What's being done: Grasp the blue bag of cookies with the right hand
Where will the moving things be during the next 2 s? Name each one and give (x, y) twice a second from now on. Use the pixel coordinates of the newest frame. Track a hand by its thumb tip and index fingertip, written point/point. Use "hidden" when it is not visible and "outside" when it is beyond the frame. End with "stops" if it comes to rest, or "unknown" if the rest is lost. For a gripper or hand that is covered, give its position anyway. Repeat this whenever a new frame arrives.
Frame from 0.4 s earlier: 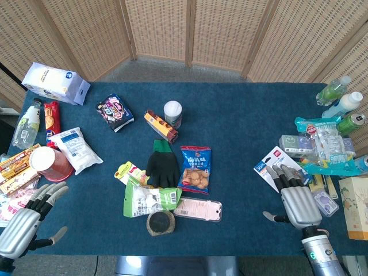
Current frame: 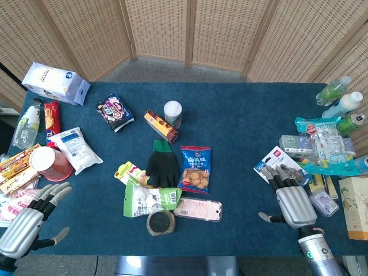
left robot hand: (68, 228)/(71, 189) (62, 234)/(64, 193) (57, 236)/(58, 195) (52, 235)/(51, 194) (49, 235)/(49, 193)
right robot hand: (259, 214)/(262, 168) (228, 201)/(223, 158) (205, 183)/(193, 147) (195, 176)/(182, 147) (197, 174)/(187, 153)

